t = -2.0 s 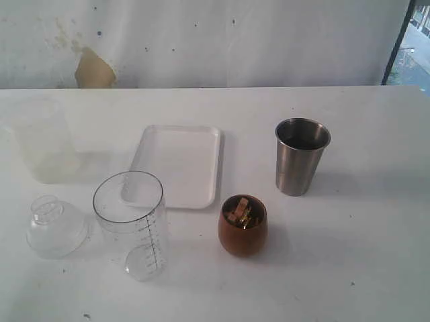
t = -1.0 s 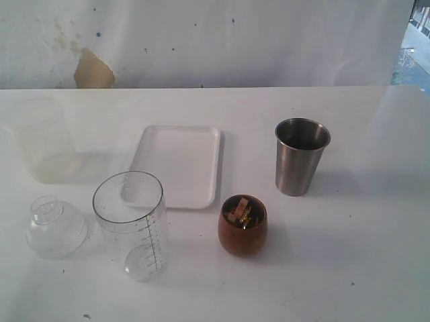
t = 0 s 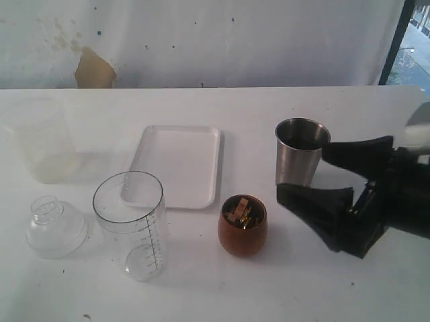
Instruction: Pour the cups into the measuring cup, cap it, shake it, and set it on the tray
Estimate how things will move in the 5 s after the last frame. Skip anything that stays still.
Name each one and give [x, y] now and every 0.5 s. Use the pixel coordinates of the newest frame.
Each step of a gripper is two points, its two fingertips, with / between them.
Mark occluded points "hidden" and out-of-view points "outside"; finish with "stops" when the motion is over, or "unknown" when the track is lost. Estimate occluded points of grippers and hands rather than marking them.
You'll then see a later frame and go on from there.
brown wooden cup: [243, 225] [243, 225] [243, 225] [243, 225] [243, 225] [241, 218] [239, 210] [239, 210] [239, 208] [241, 206] [242, 203]
small brown cubes and gold coins: [243, 214] [243, 214] [243, 214] [243, 214] [243, 214] [241, 207] [239, 199] [239, 199] [239, 198] [240, 196] [242, 194]
robot's right gripper: [276, 196]/[317, 155] [255, 247]/[290, 197] [246, 257]/[276, 199] [244, 249]/[279, 200] [244, 245]/[278, 202] [237, 235]/[269, 192] [216, 225]/[244, 185] [208, 231]/[235, 189] [207, 225]/[234, 184] [212, 222]/[233, 190] [213, 226]/[233, 192]

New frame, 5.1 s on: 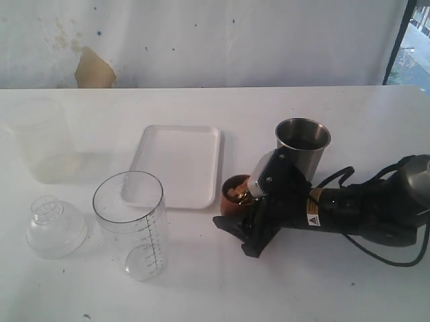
brown wooden cup: [243, 203] [229, 134] [183, 106] [168, 118] [148, 120] [146, 130] [144, 130] [141, 133] [134, 127] [131, 132] [128, 135]
small brown cubes and gold coins: [242, 193] [233, 126] [182, 100] [164, 114] [141, 123] [138, 134] [137, 135] [133, 139] [128, 132] [124, 138] [121, 146]
robot's right gripper: [215, 220]/[236, 186] [194, 148]/[220, 109] [150, 131]/[179, 92] [138, 146]/[160, 101] [127, 145]/[143, 96] [128, 159]/[131, 105] [130, 162]/[125, 107] [135, 163]/[122, 111] [131, 155]/[111, 103] [133, 158]/[104, 112] [133, 160]/[98, 118]

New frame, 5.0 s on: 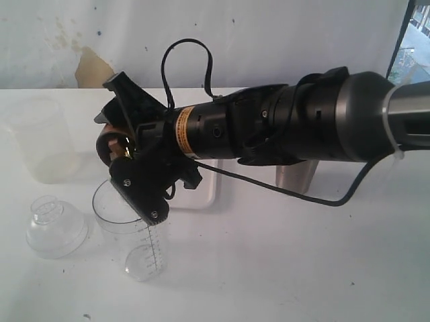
brown wooden cup: [128, 135] [128, 128] [130, 132] [133, 136] [132, 139] [133, 138] [133, 138] [135, 136] [137, 135] stops
small brown cubes and gold coins: [121, 146] [120, 141] [124, 151] [128, 160] [128, 178] [137, 234] [141, 257] stops
robot's right gripper: [133, 160]/[98, 118] [135, 151]/[97, 110] [139, 153]/[97, 116] [150, 152]/[105, 120] [150, 152]/[101, 128] [154, 150]/[103, 130] [153, 145]/[98, 132] [154, 143]/[100, 131] [155, 149]/[108, 119] [143, 145]/[87, 127] [151, 142]/[94, 129]

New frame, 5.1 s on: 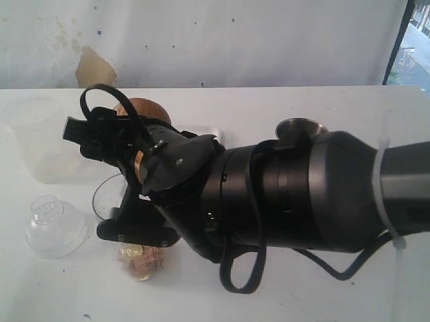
brown wooden cup: [140, 135] [150, 92] [159, 49] hidden hidden [334, 96] [285, 158] [256, 172] [244, 182] [240, 193] [239, 195]
stainless steel cup: [300, 156] [300, 156] [300, 156] [300, 156] [300, 156] [300, 156] [299, 156] [296, 150] [291, 144] stops
robot's right gripper: [156, 140]/[99, 124] [145, 151]/[102, 113] [126, 97]/[146, 33] [252, 9]/outside [347, 60]/[399, 44] [285, 109]/[323, 89] [247, 174]/[281, 151] [225, 173]/[255, 153] [214, 196]/[241, 171] [210, 207]/[234, 180] [206, 202]/[236, 167]

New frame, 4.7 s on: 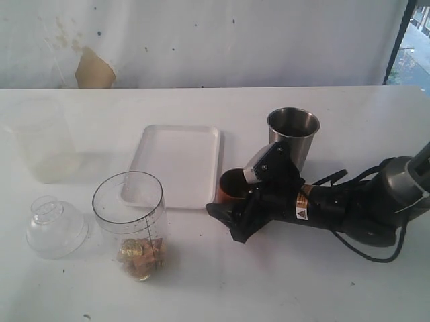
robot's right gripper: [209, 208]/[235, 179] [211, 186]/[243, 151] [256, 128]/[302, 94] [298, 141]/[346, 124] [284, 156]/[331, 134] [276, 160]/[320, 140] [260, 149]/[302, 129] [258, 147]/[299, 128] [253, 145]/[293, 125] [253, 146]/[294, 127] [259, 144]/[289, 130]

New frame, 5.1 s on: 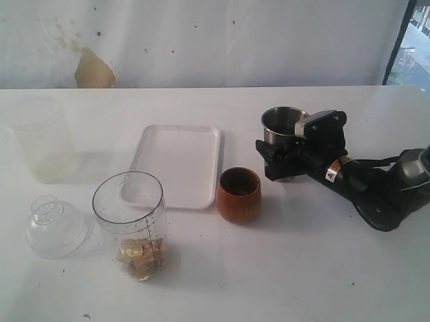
stainless steel cup: [286, 144] [276, 142] [260, 87] [191, 94] [172, 112] [161, 124] [149, 137] stops
robot's right gripper: [259, 144]/[289, 130] [252, 143]/[280, 125] [223, 88]/[254, 70] [151, 95]/[183, 69] [146, 128]/[172, 97] [127, 161]/[145, 120] [129, 167]/[143, 122] [129, 166]/[134, 114] [132, 162]/[134, 108] [136, 165]/[134, 112] [141, 165]/[136, 112]

